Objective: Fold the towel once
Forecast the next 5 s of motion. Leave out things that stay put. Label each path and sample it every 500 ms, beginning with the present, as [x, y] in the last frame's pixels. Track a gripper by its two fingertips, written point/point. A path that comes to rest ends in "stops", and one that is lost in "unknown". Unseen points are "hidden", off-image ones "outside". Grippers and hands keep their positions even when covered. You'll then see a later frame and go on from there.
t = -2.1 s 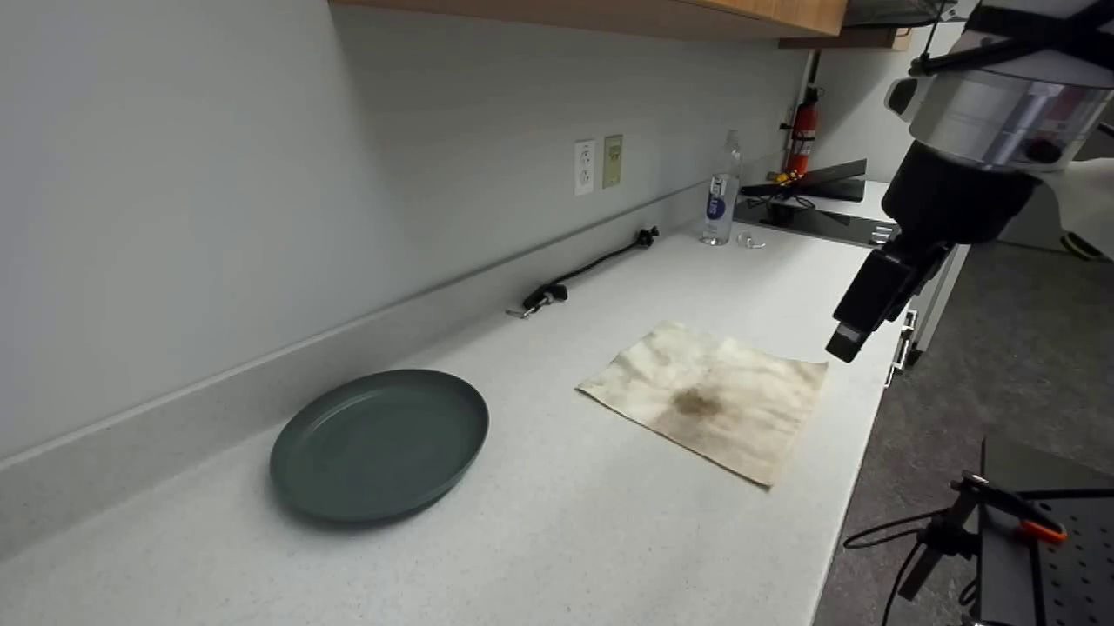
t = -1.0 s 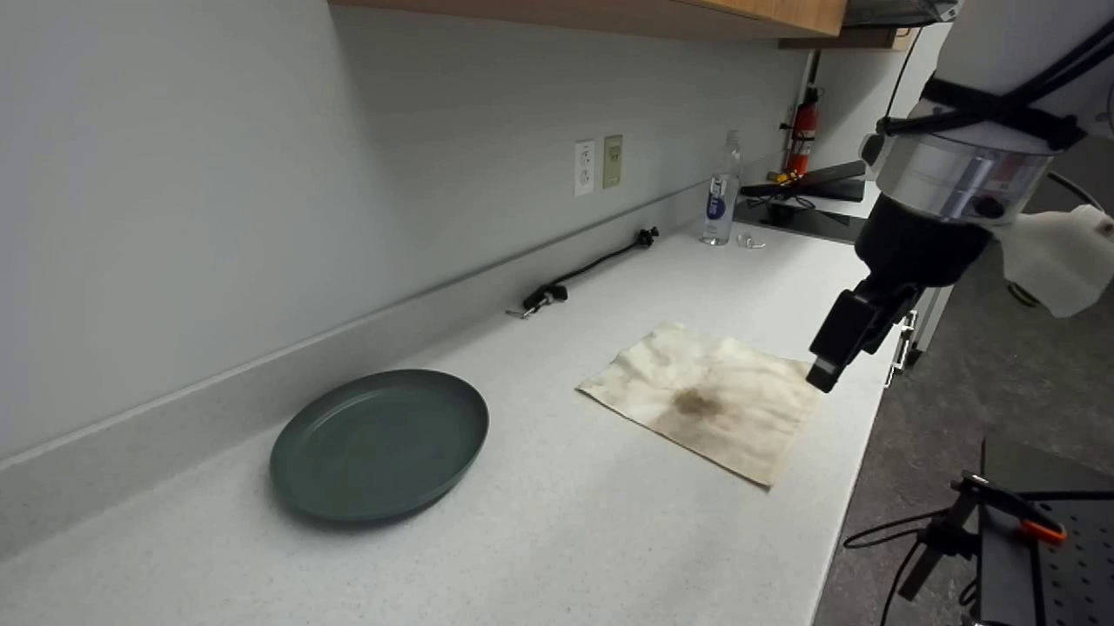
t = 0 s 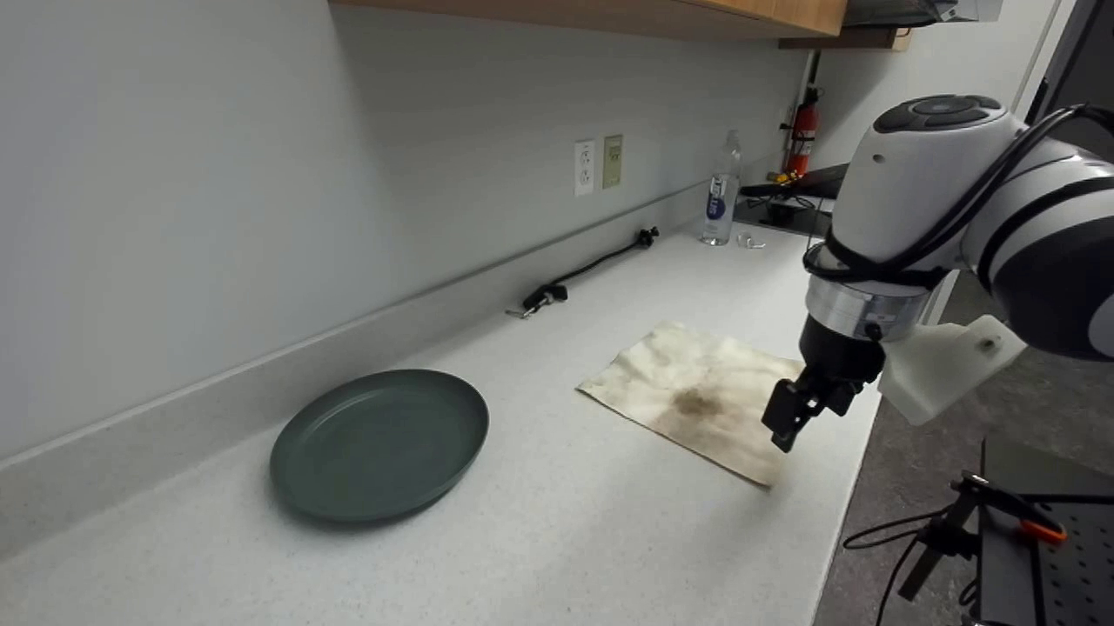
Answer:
stained beige towel: [707, 396] [707, 396] [707, 396] [707, 396] [707, 396] [707, 396] [707, 396] [715, 404] [730, 424] [738, 435] [742, 436]
gripper: [833, 410]/[783, 443] [807, 425]/[749, 448] [795, 432]/[736, 453] [796, 432]/[736, 453] [787, 441]/[726, 457] [773, 448]/[714, 460] [755, 458]/[725, 463] [744, 472]/[739, 473] [773, 506]/[773, 506] [822, 482]/[822, 482] [826, 451]/[826, 451]

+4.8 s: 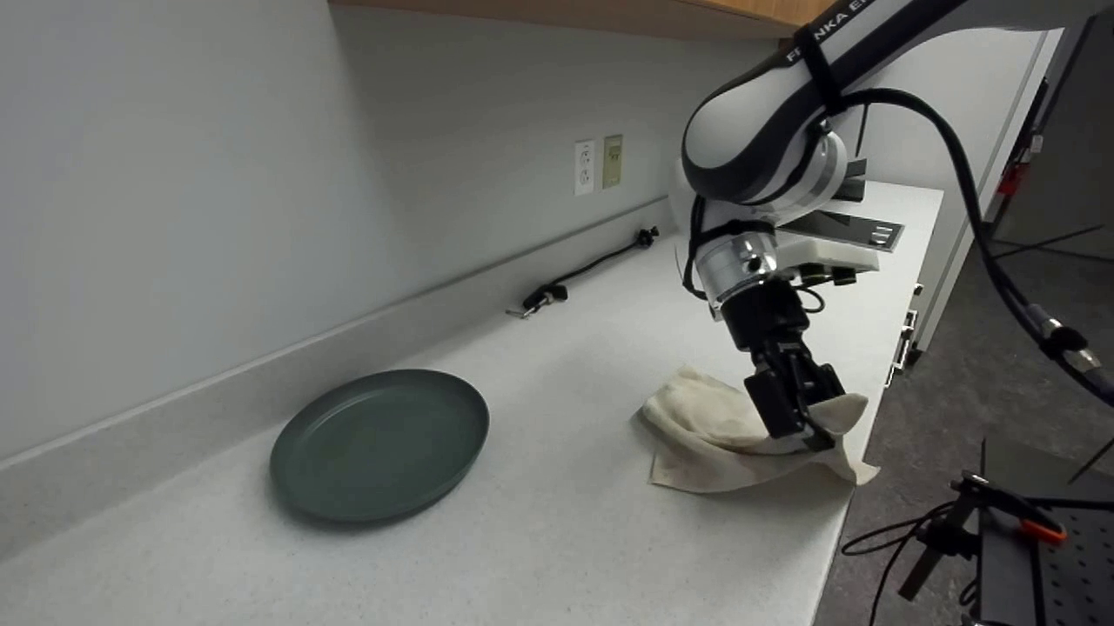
stained beige towel: [743, 436] [740, 435] [730, 428] [712, 421] [706, 417] stops
gripper: [837, 465]/[837, 465] [806, 435]/[806, 435] [762, 397]/[762, 397] [704, 393]/[704, 393] [682, 389]/[667, 398] [681, 372]/[637, 395] [664, 371]/[614, 394] stops

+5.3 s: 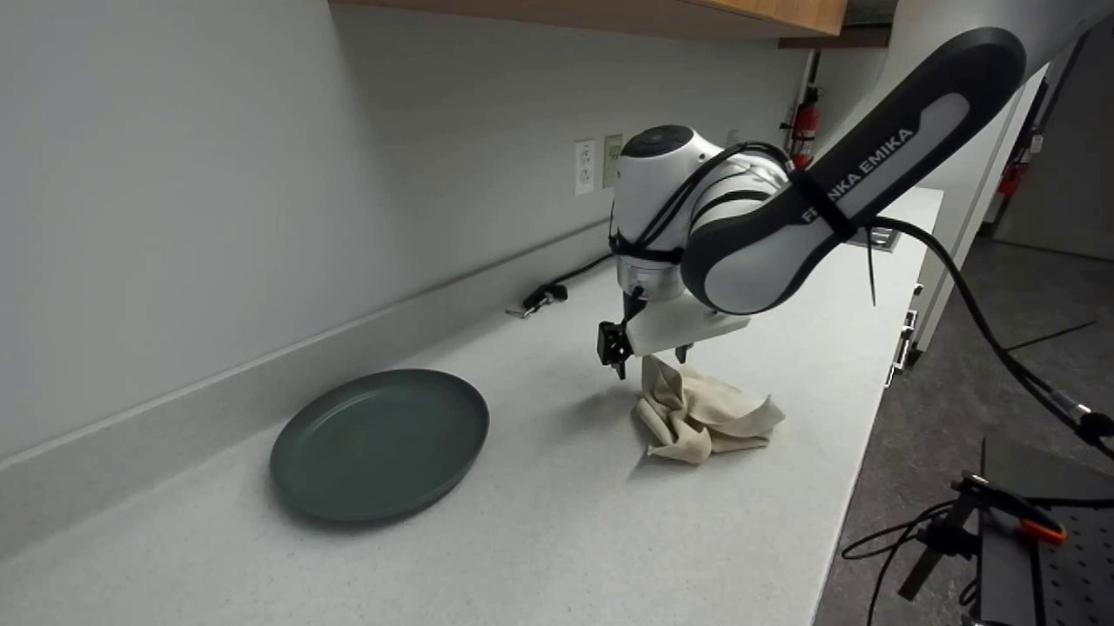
gripper: [678, 359]/[624, 374] [699, 360]/[642, 375] [720, 362]/[659, 378] [723, 363]/[662, 380] [729, 353]/[669, 368] [745, 335]/[684, 349] [745, 338]/[684, 351] [769, 337]/[709, 356] [785, 349]/[737, 374] [775, 358]/[745, 392] [771, 379]/[753, 420]

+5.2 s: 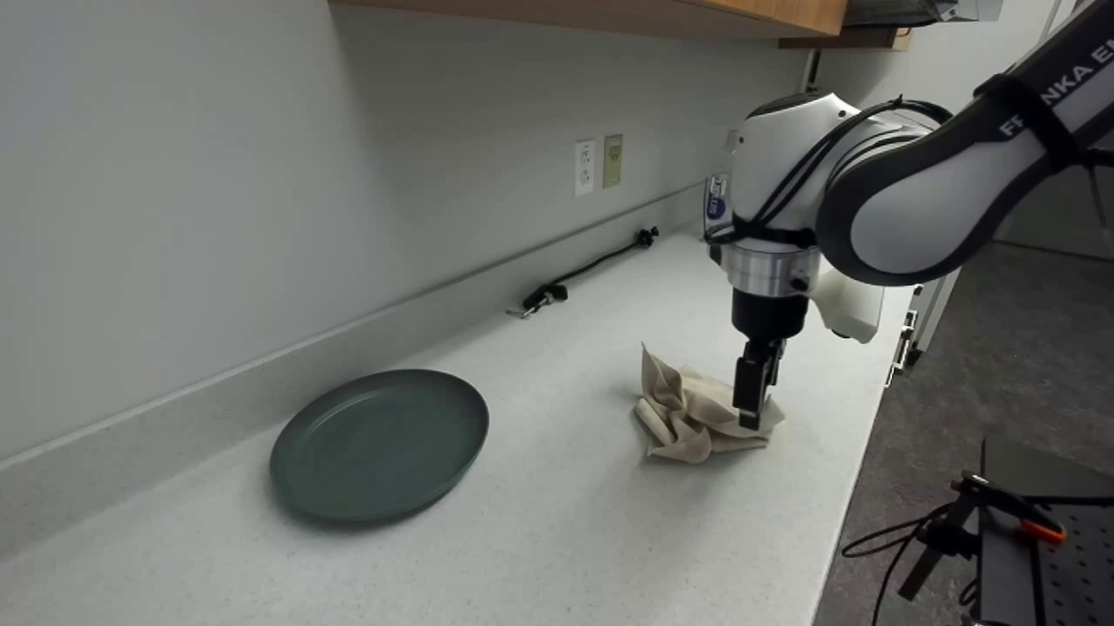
gripper: [768, 383]/[751, 424] [755, 390]/[750, 430] [753, 404]/[752, 425] [753, 401]/[753, 401] [761, 369]/[761, 370] [771, 355]/[762, 376] [766, 334]/[744, 374] [751, 318]/[725, 360] [746, 364]/[711, 402] [733, 405]/[685, 433] [714, 419]/[659, 438]

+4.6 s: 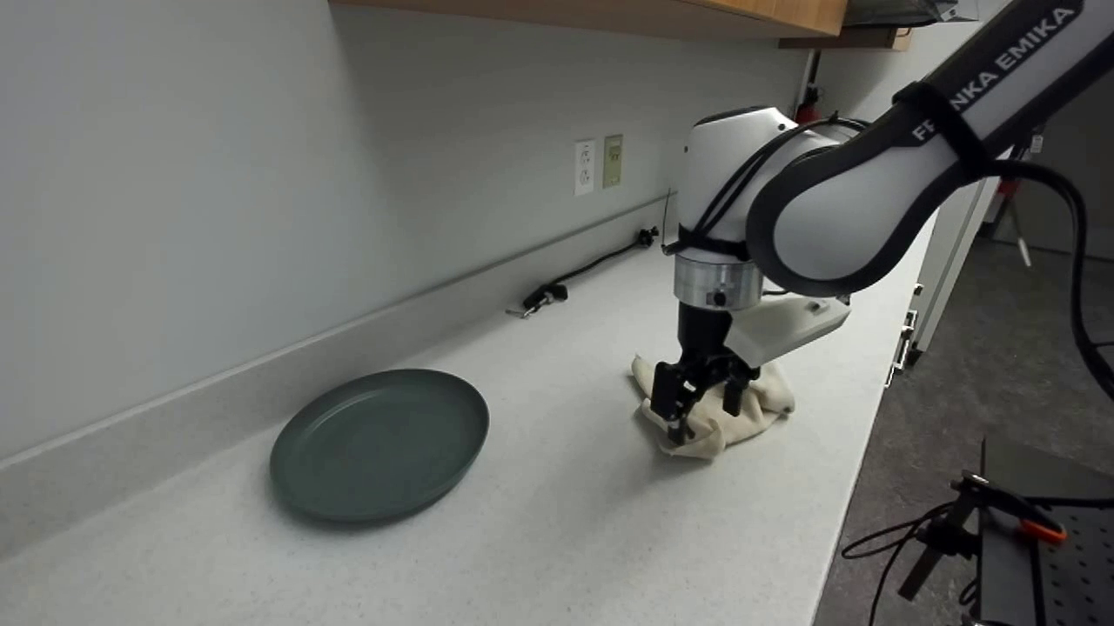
gripper: [730, 412]/[680, 438] [712, 417]/[656, 435] [719, 416]/[662, 431] [725, 427]/[666, 441] [713, 443]/[685, 450] [709, 427]/[704, 429] [723, 405]/[703, 420] [714, 410]/[669, 451] [710, 411]/[656, 447] [708, 406]/[644, 423] [717, 427]/[646, 430]

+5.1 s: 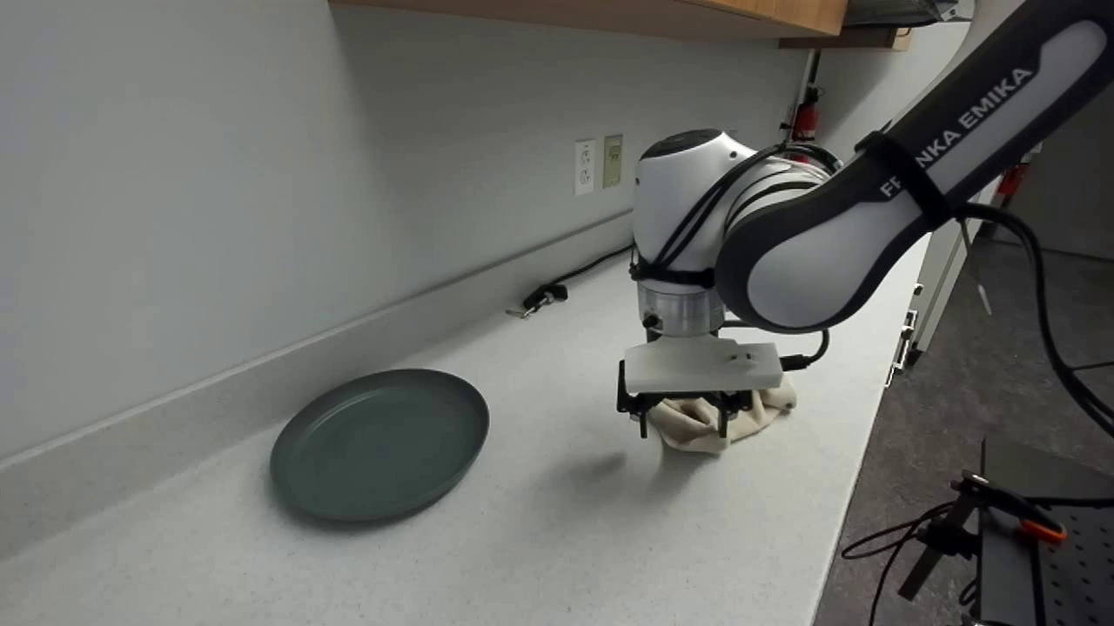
stained beige towel: [714, 403] [714, 404] [714, 405] [707, 413] [701, 419] stops
gripper: [719, 431]/[648, 432] [734, 448]/[665, 436] [718, 449]/[682, 440] [691, 442]/[687, 441] [701, 470]/[696, 470] [709, 453]/[675, 461] [715, 448]/[641, 458] [717, 461]/[640, 463] [704, 463]/[647, 460] [683, 470]/[671, 469] [675, 460]/[671, 460]

